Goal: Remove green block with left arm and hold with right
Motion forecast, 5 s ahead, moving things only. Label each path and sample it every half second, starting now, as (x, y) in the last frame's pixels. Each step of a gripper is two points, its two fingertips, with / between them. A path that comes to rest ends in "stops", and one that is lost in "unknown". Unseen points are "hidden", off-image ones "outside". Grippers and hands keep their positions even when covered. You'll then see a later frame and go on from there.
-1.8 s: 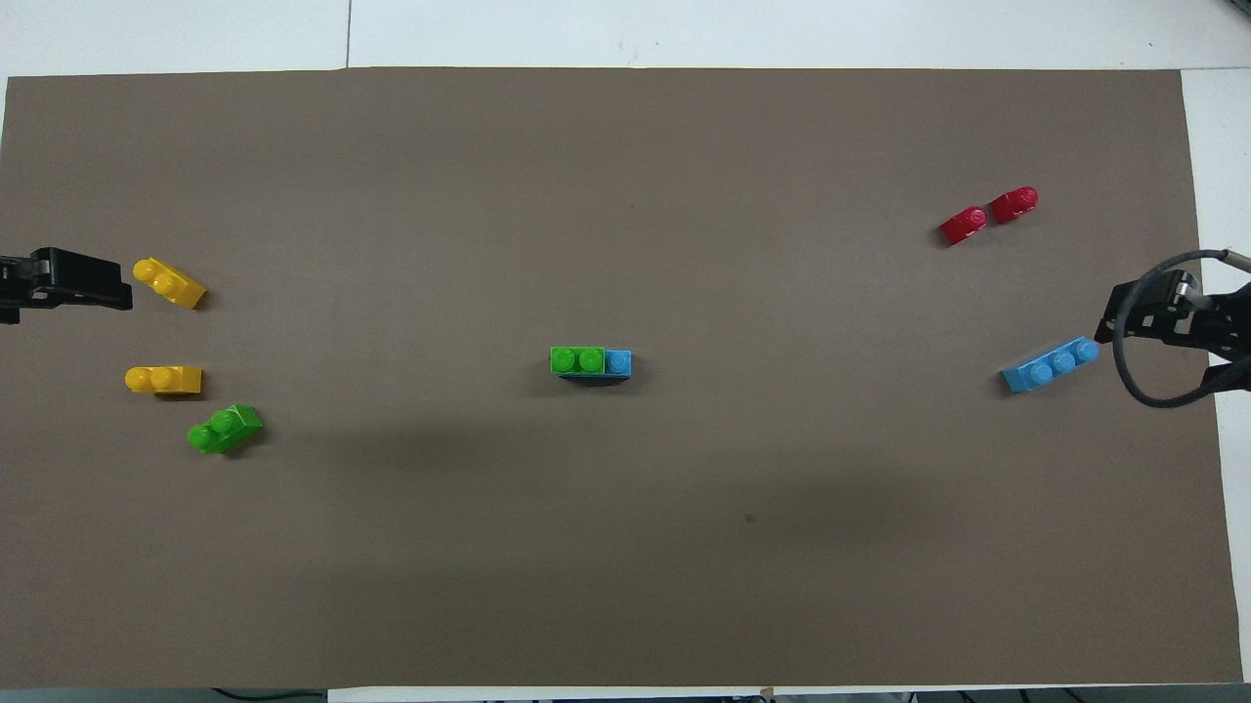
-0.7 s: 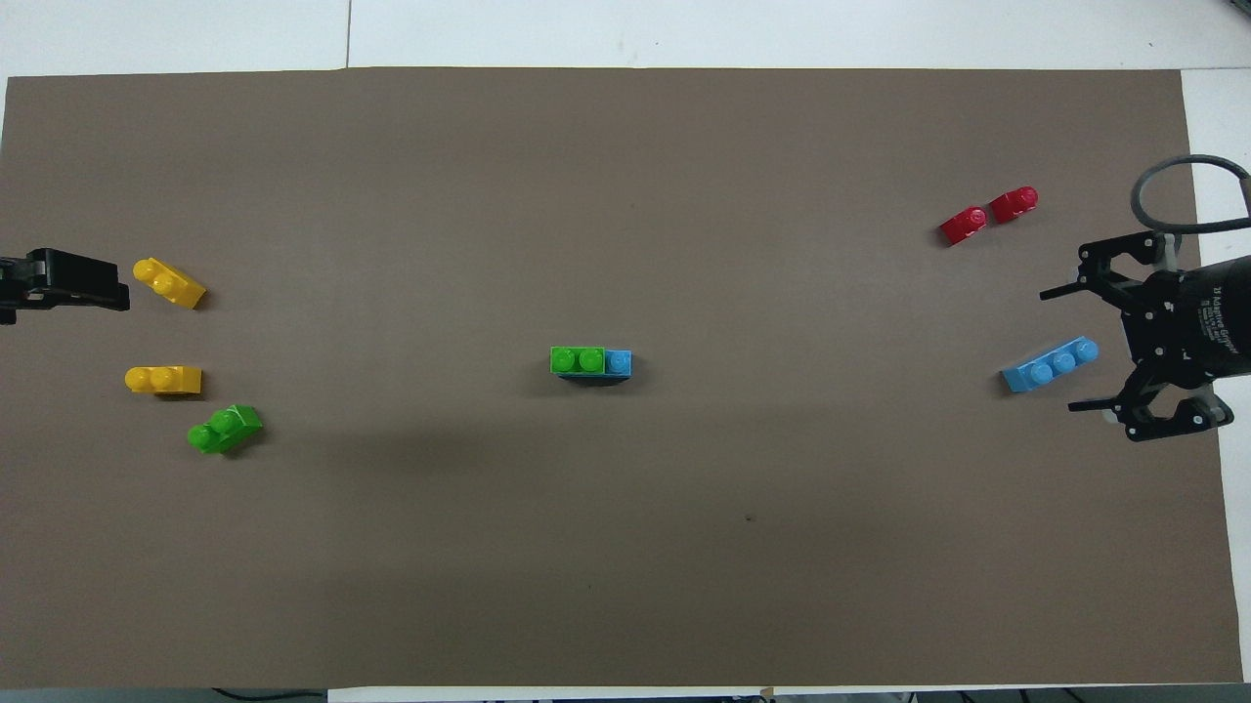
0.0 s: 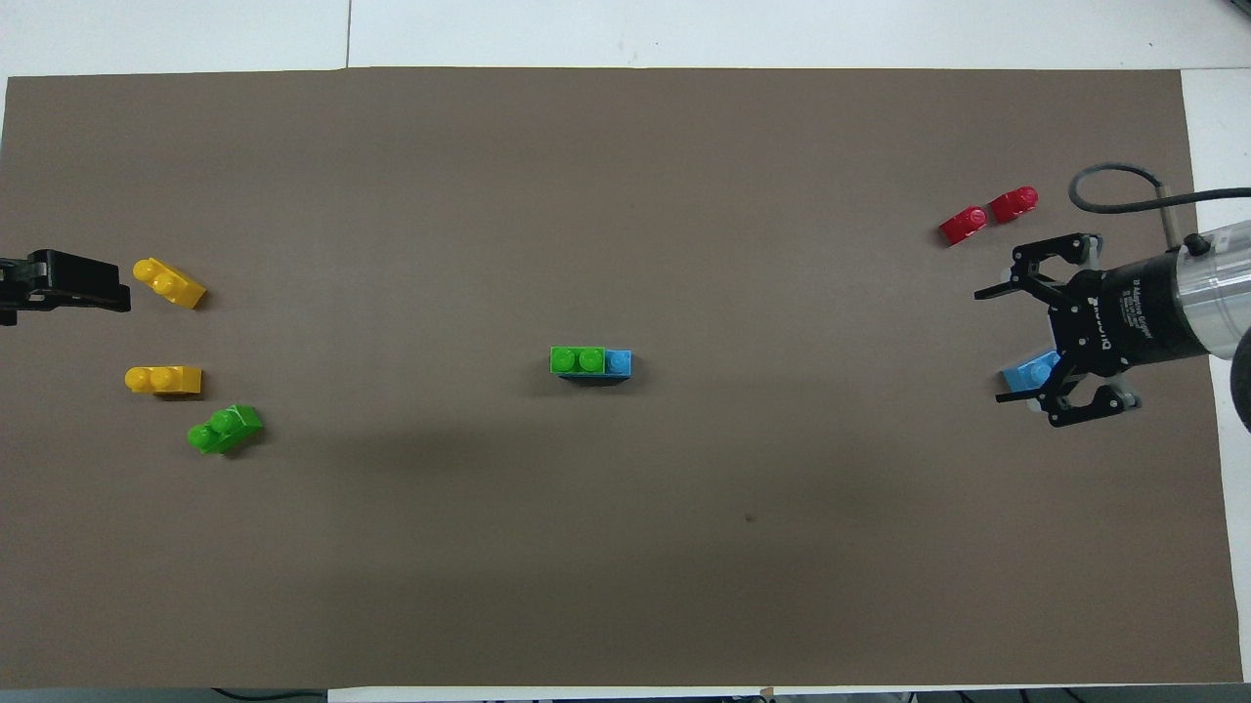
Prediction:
robot's left gripper: (122, 303)/(15, 317) (210, 324)/(115, 363) (379, 325)/(326, 411) (453, 332)/(456, 431) (509, 349)/(520, 439) (549, 338)/(557, 420) (554, 334)/(565, 412) (551, 329)/(563, 405) (546, 321)/(559, 395) (545, 313)/(559, 386) (542, 311)/(557, 382)
robot's right gripper: (981, 388)/(962, 297) (949, 390)/(931, 302) (940, 396)/(922, 309) (939, 389)/(923, 305) (910, 387)/(900, 306) (871, 388)/(858, 309) (831, 385)/(817, 307) (802, 380)/(790, 303) (799, 374)/(790, 298) (775, 378)/(769, 303) (716, 386)/(710, 315)

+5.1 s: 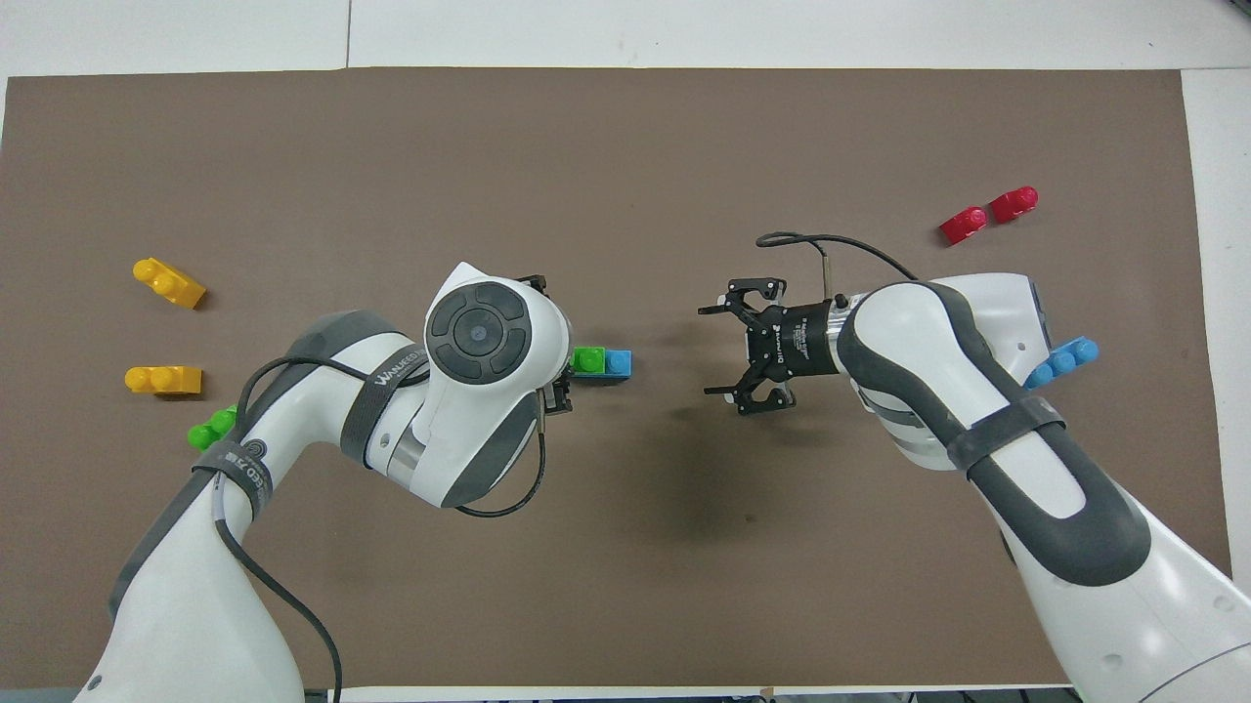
green block: (579, 361) (579, 361) (579, 361) (579, 361) (579, 361) (579, 361) (579, 360) (578, 353) (575, 351) (581, 336) (579, 332)
long blue block: (596, 365) (596, 365) (596, 365) (596, 365) (596, 365) (596, 365) (596, 364) (594, 355) (592, 353) (598, 340) (597, 335)
robot's left gripper: (543, 308)/(558, 378) (545, 308)/(560, 377) (545, 307)/(560, 377) (546, 305)/(562, 374) (546, 305)/(563, 374) (546, 304)/(563, 373) (547, 302)/(564, 371) (546, 301)/(563, 370) (538, 297)/(556, 364) (548, 322)/(555, 348) (549, 319)/(556, 345)
robot's right gripper: (700, 388)/(694, 316) (668, 395)/(663, 324) (653, 390)/(648, 320) (637, 385)/(635, 316) (623, 384)/(620, 315) (617, 385)/(614, 317) (614, 381)/(613, 320) (606, 364)/(606, 339) (606, 364)/(606, 339) (610, 350)/(611, 325) (611, 347)/(612, 322)

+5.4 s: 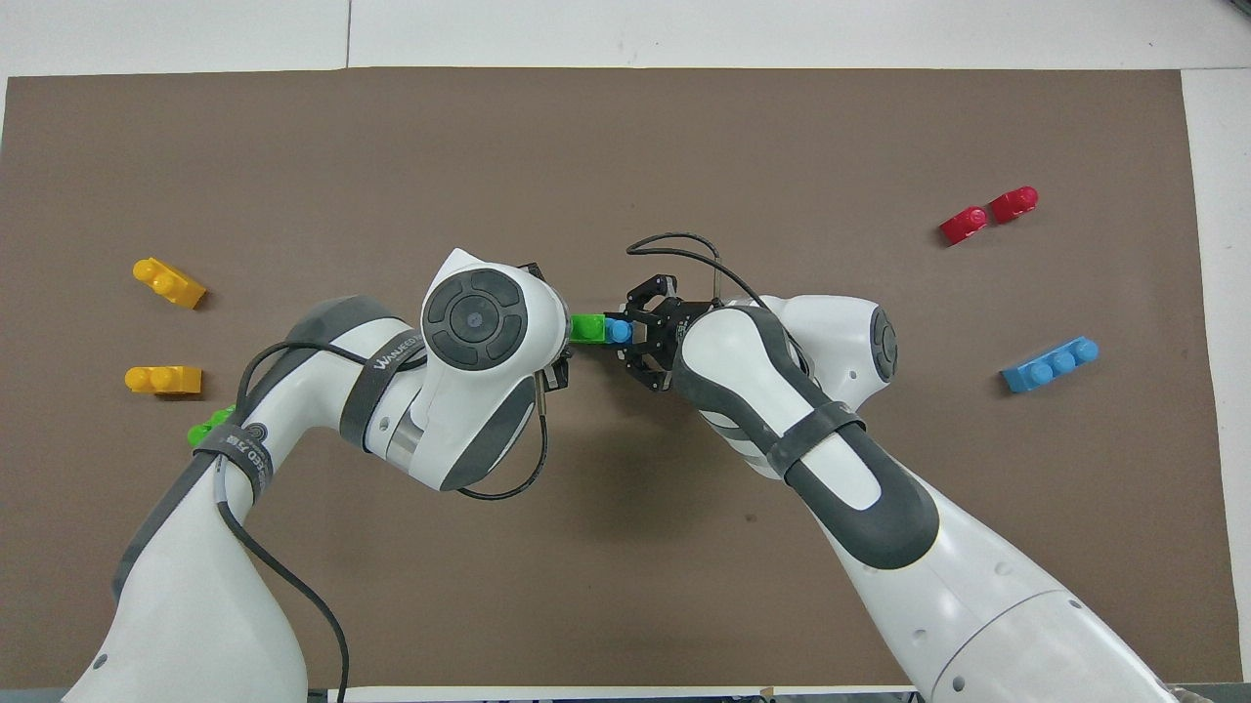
green block: (579, 328) (522, 318) (449, 304) (291, 296) (238, 305) (257, 304) (273, 302) stops
long blue block: (596, 332) (618, 328) (652, 321) (757, 311) (876, 318) (936, 328) stops
robot's left gripper: (541, 300)/(548, 327) (513, 302)/(519, 331) (418, 285)/(421, 315) (249, 268)/(249, 297) (202, 284)/(194, 311) (234, 275)/(227, 301) (253, 274)/(246, 299) (270, 258)/(248, 316) (243, 229)/(214, 295) (177, 195)/(112, 254) (124, 213)/(29, 245)
robot's right gripper: (608, 346)/(608, 320) (606, 353)/(606, 328) (666, 331)/(664, 306) (770, 315)/(765, 290) (895, 324)/(886, 300) (959, 333)/(949, 309) (962, 338)/(952, 314) (955, 339)/(945, 315) (949, 352)/(926, 305) (992, 340)/(956, 277) (1058, 321)/(1010, 257)

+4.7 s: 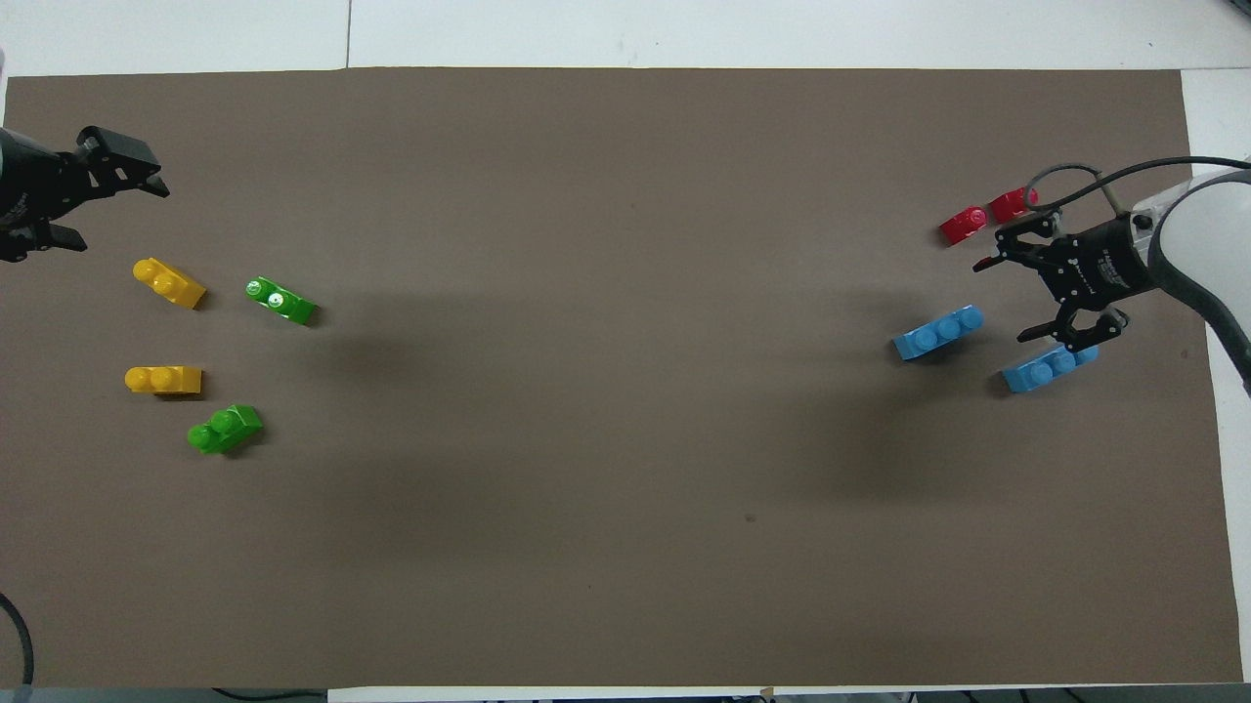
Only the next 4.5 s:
robot's left gripper: (154, 187)/(77, 237) (96, 247)/outside (118, 338)/(9, 350) (134, 334)/(29, 345) (132, 330)/(26, 341) (128, 322)/(22, 333) (123, 321)/(16, 333) stops
robot's right gripper: (1021, 332)/(980, 268) (1084, 310)/(1029, 249) (1151, 277)/(1070, 240) (1109, 286)/(1014, 269) (1140, 289)/(1038, 292) (1180, 313)/(1073, 314) stops

